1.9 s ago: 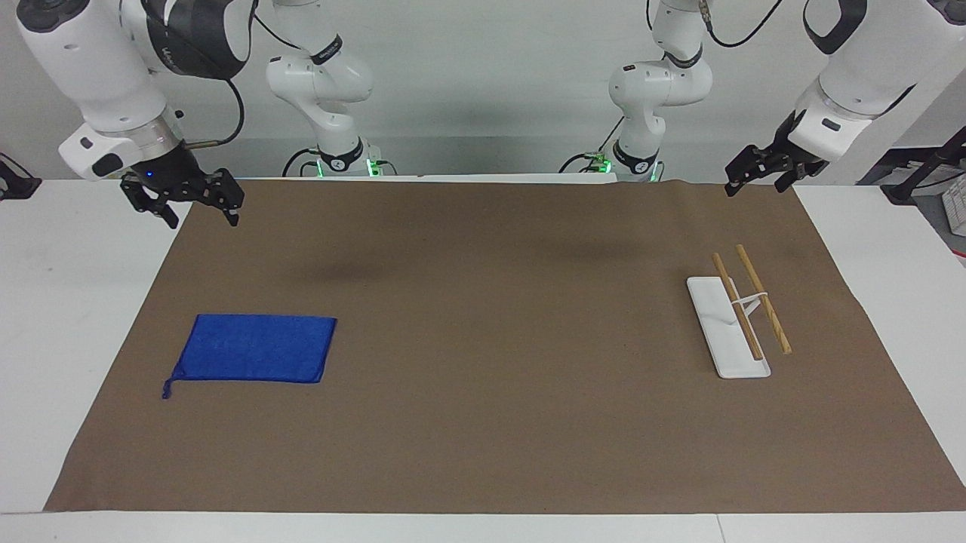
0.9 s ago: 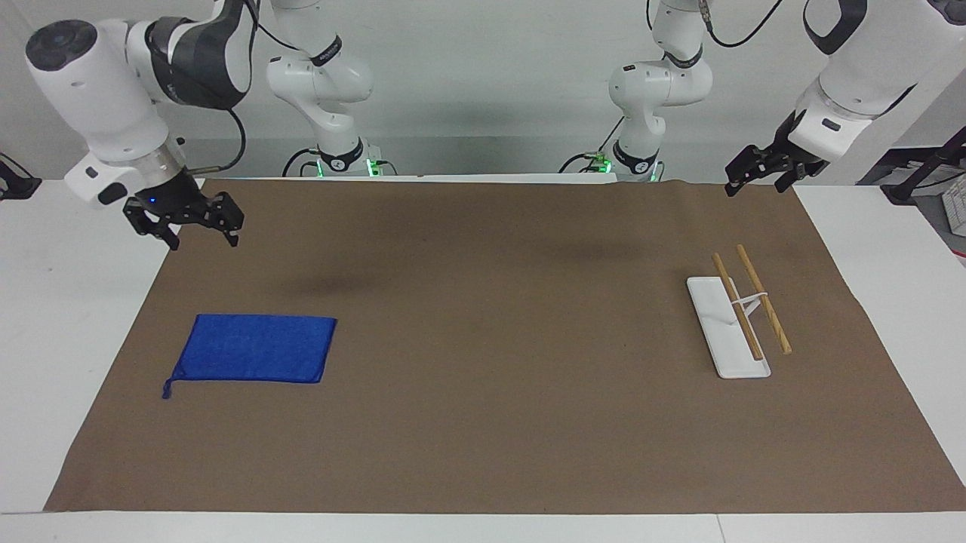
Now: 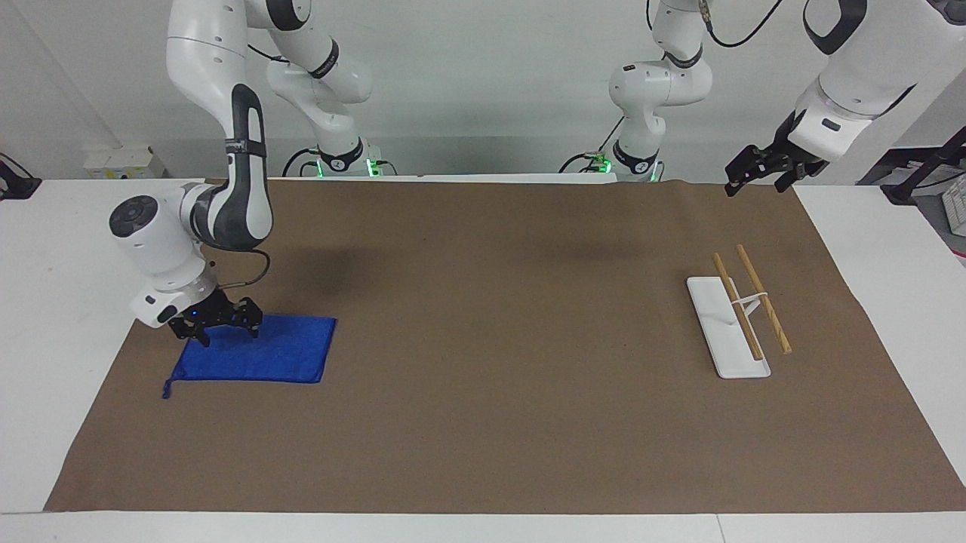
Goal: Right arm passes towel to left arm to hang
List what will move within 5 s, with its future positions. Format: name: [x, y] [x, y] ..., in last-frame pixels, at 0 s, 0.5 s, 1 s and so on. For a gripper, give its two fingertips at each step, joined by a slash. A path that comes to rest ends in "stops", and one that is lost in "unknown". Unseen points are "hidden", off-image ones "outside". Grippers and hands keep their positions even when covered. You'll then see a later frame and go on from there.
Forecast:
blue towel: [255, 348] [255, 348] [260, 348] [289, 336] [387, 293] [526, 255] [614, 225] [624, 215] [628, 214] [625, 218] [658, 256]
robot's left gripper: [733, 192]/[779, 187] [733, 192]/[779, 187] [733, 192]/[779, 187] [733, 192]/[779, 187] [733, 192]/[779, 187] [719, 206]/[757, 193] [687, 243]/[685, 207] [670, 246]/[658, 209] [657, 240]/[651, 224] [654, 234]/[654, 232] [660, 239]/[660, 238]
robot's right gripper: [210, 345]/[255, 337] [215, 348]/[259, 341] [230, 349]/[248, 346] [260, 327]/[262, 327] [384, 274]/[385, 274] [521, 235]/[522, 235] [605, 204]/[606, 204] [615, 195]/[616, 195] [616, 194]/[617, 195] [615, 194]/[617, 195] [592, 199]/[616, 204]

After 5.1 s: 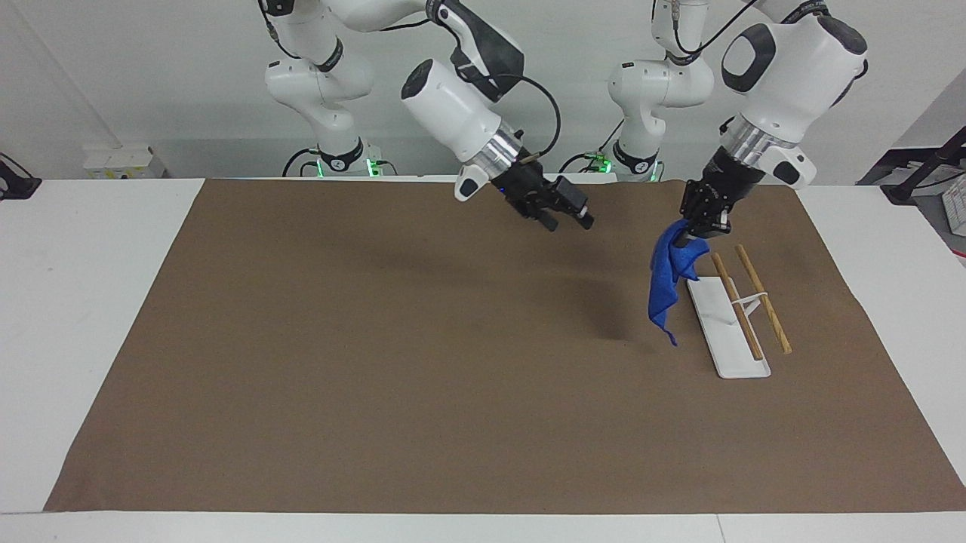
blue towel: [673, 271] [702, 282] [735, 300] [765, 306] [777, 315] [773, 314] [765, 309] [749, 315] stops
robot's left gripper: [675, 244]/[675, 243] [722, 266]/[722, 265] [763, 288]/[763, 287] [816, 290]/[815, 289] [833, 293]/[833, 292] [820, 286]/[820, 285] [807, 276]/[806, 274] [822, 271]/[822, 251] [810, 240]/[831, 216] [757, 179]/[801, 170] [745, 169]/[795, 163]
robot's right gripper: [566, 220]/[598, 218] [407, 293]/[445, 284] [241, 267]/[287, 268] [218, 220]/[267, 220] stops

